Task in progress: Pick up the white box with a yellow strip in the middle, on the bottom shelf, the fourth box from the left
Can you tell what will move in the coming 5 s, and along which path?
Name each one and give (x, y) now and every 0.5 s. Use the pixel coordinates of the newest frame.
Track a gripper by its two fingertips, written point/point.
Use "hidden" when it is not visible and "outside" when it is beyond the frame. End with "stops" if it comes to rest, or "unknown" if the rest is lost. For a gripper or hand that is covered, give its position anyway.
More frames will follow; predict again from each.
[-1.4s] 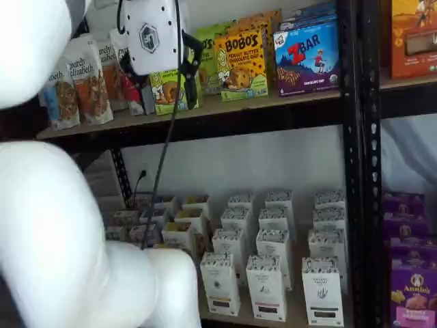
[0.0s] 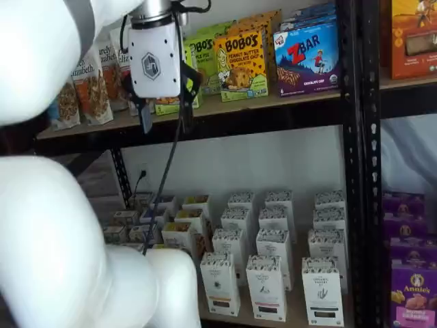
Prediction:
gripper: (147, 124)/(186, 124) (152, 149)/(189, 149) (159, 167)/(193, 167) (165, 182)/(198, 181) (167, 200)/(197, 197) (168, 210)/(197, 209) (171, 222)/(198, 221) (171, 235)/(198, 236) (173, 248)/(199, 249) (181, 253)/(205, 254) (189, 254)/(213, 255)

